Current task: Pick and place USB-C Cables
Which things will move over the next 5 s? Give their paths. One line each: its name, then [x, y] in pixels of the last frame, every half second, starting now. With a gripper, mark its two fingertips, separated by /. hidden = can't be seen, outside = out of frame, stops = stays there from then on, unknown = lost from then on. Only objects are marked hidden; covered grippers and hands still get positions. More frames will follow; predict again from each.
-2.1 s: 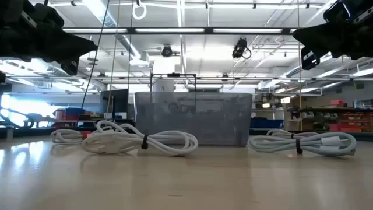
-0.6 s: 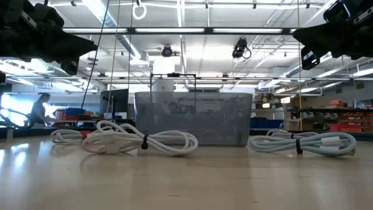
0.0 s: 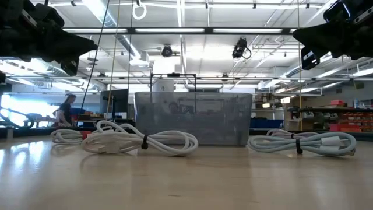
white cable with red tie: [82, 137] [82, 137] [82, 137] [82, 137] [82, 137] [82, 137] [82, 137] [82, 137] [93, 137] [102, 128] [123, 80]
translucent grey plastic bin: [193, 119] [193, 119] [193, 119] [193, 119] [193, 119] [193, 119] [193, 119] [193, 119] [199, 119] stops
robot's left gripper: [95, 47]/[94, 45] [98, 35]/[97, 32] [98, 31]/[96, 27] [102, 36]/[102, 24] [107, 51]/[112, 46] [92, 84]/[103, 82] [82, 104]/[95, 106] [80, 119]/[95, 121] [86, 146]/[105, 146] [92, 146]/[94, 146] [121, 74]/[123, 73]
robot's right gripper: [294, 34]/[293, 35] [294, 34]/[293, 35] [296, 13]/[295, 14] outside outside outside outside outside outside stops

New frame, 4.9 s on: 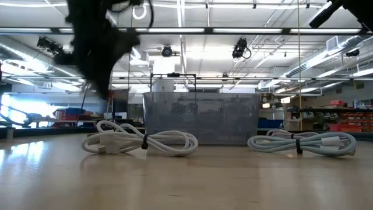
white cable with red tie: [111, 95] [170, 19] [191, 70] [198, 119] [198, 132] [198, 134] stops
robot's left gripper: [106, 96]/[107, 95] [168, 25]/[169, 23] [192, 69]/[193, 68] [185, 128]/[185, 128] [186, 132]/[186, 132] [186, 132]/[187, 131] [203, 77]/[209, 67] [203, 43]/[208, 33] [202, 43]/[208, 34] [199, 45]/[205, 35] [197, 46]/[202, 37]
robot's right gripper: outside outside outside outside outside outside [292, 5]/[291, 6] [321, 78]/[322, 83] [314, 107]/[318, 115] [313, 136]/[316, 142] [310, 148]/[312, 150]

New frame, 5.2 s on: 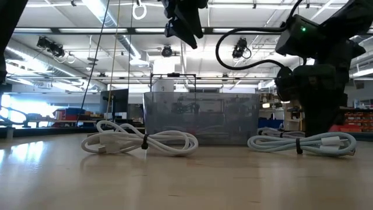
white cable with black tie: [288, 135] [270, 86] [225, 47] [202, 62] [201, 104] [205, 123] [209, 134] stops
robot's left gripper: [196, 47]/[201, 37] [187, 28]/[191, 19] [164, 6]/outside [160, 8]/outside [160, 9]/outside [160, 9]/outside [160, 9]/outside [160, 9]/outside [152, 8]/outside [148, 5]/outside [148, 5]/outside
robot's right gripper: [309, 146]/[309, 147] [286, 75]/[286, 75] [236, 48]/[236, 49] [224, 74]/[223, 75] [225, 110]/[224, 110] [229, 130]/[228, 130] [233, 130]/[230, 132] [231, 73]/[227, 78] [271, 40]/[270, 49] [290, 34]/[296, 42] [339, 102]/[346, 107]

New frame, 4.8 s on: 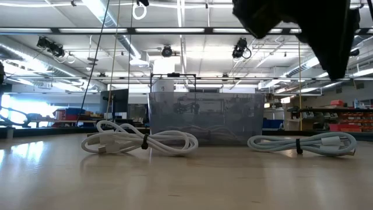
pale blue cable with black tie: [302, 144] [299, 144] [292, 133] [284, 104] [234, 30] [204, 51] [200, 83] [199, 107] [198, 114] [204, 125] [204, 130]
robot's right gripper: [333, 70]/[340, 79] [327, 136]/[334, 138] [322, 153]/[327, 153] [330, 130]/[330, 131] [242, 7]/[243, 10] [217, 58]/[217, 60] [219, 103]/[217, 105] [210, 111]/[209, 111] [215, 118]/[214, 119] [219, 128]/[218, 128] [220, 127]/[218, 129]

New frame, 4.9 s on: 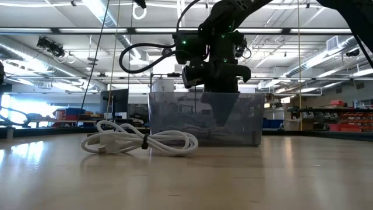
white cable with black tie: [139, 140] [139, 140] [139, 140] [139, 140] [139, 140] [139, 140] [138, 141] [141, 127] [159, 44] hidden hidden
robot's left gripper: [145, 8]/outside [145, 8]/outside [140, 1]/outside outside [140, 34]/[138, 19] [143, 85]/[138, 77] [132, 136]/[123, 136] [134, 137]/[133, 137] [152, 46]/[152, 45] outside outside
robot's right gripper: [220, 127]/[218, 128] [214, 113]/[211, 115] [218, 69]/[216, 70] [238, 52]/[240, 53] [243, 34]/[245, 36] [242, 32]/[244, 34] [242, 32]/[243, 34] [242, 32]/[243, 34] [237, 26]/[238, 29] [212, 1]/[212, 5] outside

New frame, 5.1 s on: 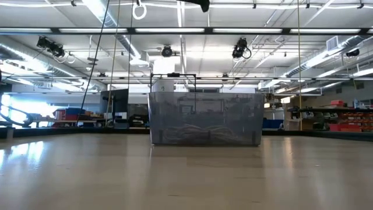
white cable with black tie: hidden hidden hidden hidden hidden [194, 26] [206, 34] [203, 42] [200, 69] [197, 84] [193, 100]
robot's right gripper: outside outside outside outside outside [196, 21]/[196, 21] [215, 25]/[216, 26] [216, 28]/[217, 30] [216, 58]/[217, 60] [206, 84]/[207, 85] [211, 99]/[212, 100]

